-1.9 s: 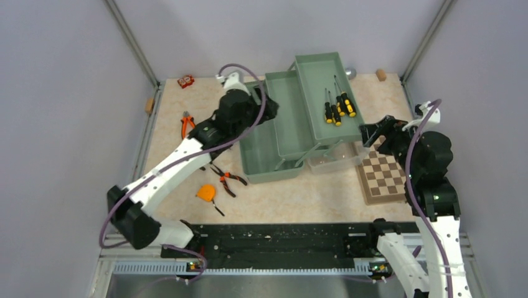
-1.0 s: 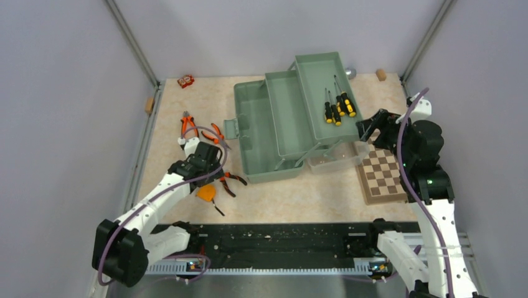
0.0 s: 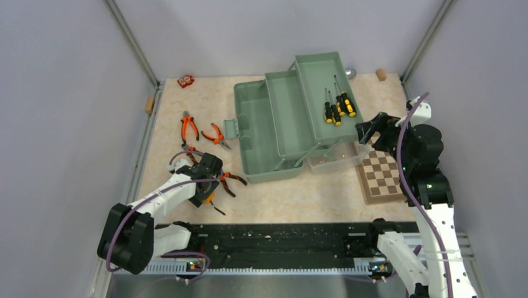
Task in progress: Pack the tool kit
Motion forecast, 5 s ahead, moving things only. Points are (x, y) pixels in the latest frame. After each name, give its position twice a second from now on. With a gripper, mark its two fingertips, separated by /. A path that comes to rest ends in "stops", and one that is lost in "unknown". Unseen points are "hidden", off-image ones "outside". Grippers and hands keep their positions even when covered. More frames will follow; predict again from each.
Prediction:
orange tape measure: (207, 195) hidden hidden (289, 108) (293, 110) (295, 113) stops
black and orange cutting pliers: (194, 156) hidden hidden (194, 156) hidden hidden hidden hidden (194, 156) (191, 154) (197, 140)
robot's left gripper: (199, 200)/(210, 188) (197, 176)/(206, 165) (237, 127)/(248, 118) (285, 105)/(296, 98) (284, 113)/(298, 105) (254, 111)/(274, 103) (200, 165)/(216, 154) (190, 170)/(201, 159) (192, 166)/(198, 160) (188, 166)/(190, 164) (184, 145)/(187, 143)

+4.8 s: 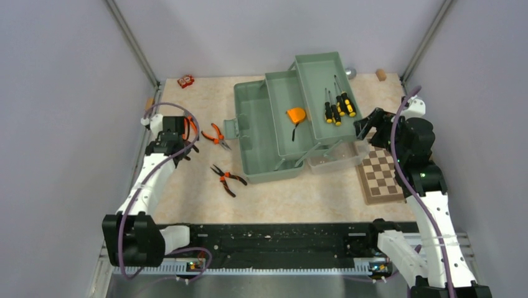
black and orange cutting pliers: (185, 148) (223, 124) (259, 141) (265, 146) (266, 152) stops
black and orange long-nose pliers: (228, 179) (228, 179) (228, 179) (228, 179) (228, 179) (228, 179) (228, 179) (225, 173) (218, 157) (211, 141) (232, 125)
robot's left gripper: (179, 153)/(181, 151) (213, 130)/(217, 130) (248, 143)/(251, 144) (258, 151)/(261, 151) (251, 146)/(267, 144) (219, 159)/(235, 150) (215, 188)/(227, 179) (222, 190)/(229, 186) (216, 186)/(217, 185) (199, 154)/(202, 153) (228, 118)/(230, 118)

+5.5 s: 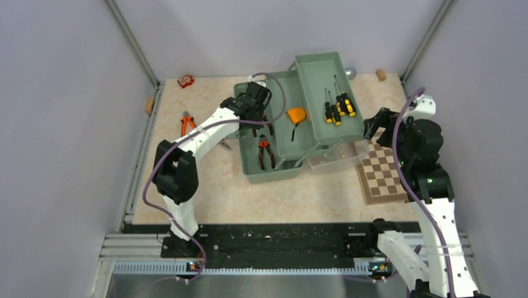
orange combination pliers: (189, 128) (189, 128) (189, 128) (189, 128) (189, 128) (187, 127) (184, 125) (182, 117) (227, 113) (261, 131) (268, 139)
robot's left gripper: (253, 125)/(255, 125) (257, 129)/(259, 129) (249, 122)/(263, 122) (206, 103)/(222, 99) (174, 126)/(186, 120) (179, 138)/(189, 132) (182, 134)/(182, 134) (176, 122)/(177, 122) (218, 116)/(219, 116) (251, 134)/(252, 135) (261, 144)/(262, 144)

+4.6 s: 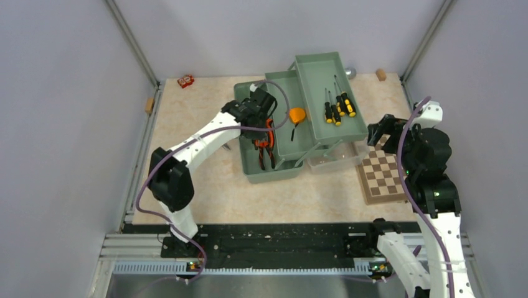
orange combination pliers: (266, 133) (269, 140) (270, 150) stops
orange needle-nose pliers: (217, 137) (217, 137) (217, 137) (217, 137) (217, 137) (217, 137) (219, 138) (232, 129) (250, 129) (262, 138) (262, 143)
robot's left gripper: (255, 137)/(256, 137) (262, 145)/(264, 145) (255, 146)/(268, 145) (210, 127)/(223, 121) (197, 139)/(208, 132) (206, 141)/(213, 136) (206, 138)/(206, 138) (207, 116)/(207, 116) (250, 123)/(250, 123) (256, 134)/(257, 133) (249, 133)/(260, 126)
robot's right gripper: (371, 125)/(396, 128) (371, 125)/(397, 129) (371, 125)/(397, 129) (371, 125)/(397, 129) (371, 125)/(397, 129) (372, 124)/(398, 128) (371, 124)/(397, 128) (369, 124)/(395, 128) (368, 125)/(393, 129) (363, 127)/(388, 129) (352, 124)/(375, 128)

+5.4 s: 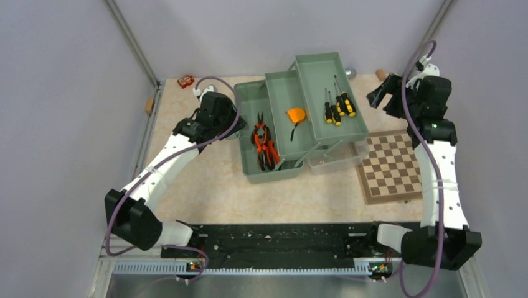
orange tape measure: (296, 115) (296, 115) (296, 115) (296, 115) (291, 116) (285, 117) hidden hidden hidden hidden hidden
green toolbox with clear lid: (299, 120) (299, 120) (299, 120) (299, 120) (298, 119) (296, 118) (292, 117) (293, 117) (288, 121) (285, 124) (283, 131)
robot's left gripper: (232, 129)/(244, 122) (214, 149)/(226, 141) (229, 159)/(240, 152) (235, 162)/(244, 155) (239, 165)/(247, 158) (242, 164)/(249, 158) (246, 166)/(253, 159) (262, 170)/(268, 163) (247, 168)/(251, 160) (247, 168)/(251, 162) (253, 168)/(257, 162)
robot's right gripper: (370, 95)/(391, 102) (363, 117)/(381, 122) (358, 130)/(368, 132) (358, 135)/(359, 135) (361, 131)/(362, 131) (359, 120)/(360, 120) (341, 108)/(342, 107) (312, 105)/(313, 104) (285, 122)/(285, 121) (271, 133)/(272, 132) (248, 151)/(248, 148)

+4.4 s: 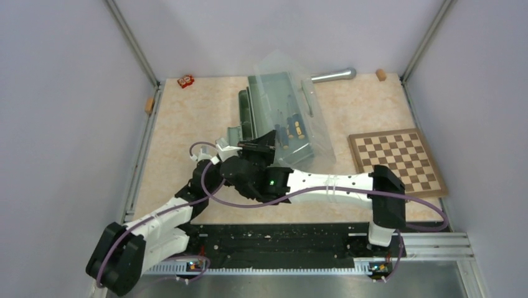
green toolbox with clear lid: (285, 123) (284, 130) (282, 136) stops
robot's left gripper: (246, 169)/(249, 163) (252, 168)/(256, 162) (252, 170)/(255, 165) (229, 173)/(233, 167) (218, 158)/(223, 150) (221, 148)/(223, 138) (240, 144)/(242, 135) (244, 140)/(244, 132) (248, 140)/(247, 131) (249, 143)/(249, 133) (247, 138)/(246, 128)
robot's right gripper: (273, 131)/(273, 130) (257, 144)/(258, 141) (233, 166)/(234, 158) (246, 139)/(258, 127) (276, 112)/(292, 106) (275, 123)/(287, 118) (278, 119)/(290, 115) stops

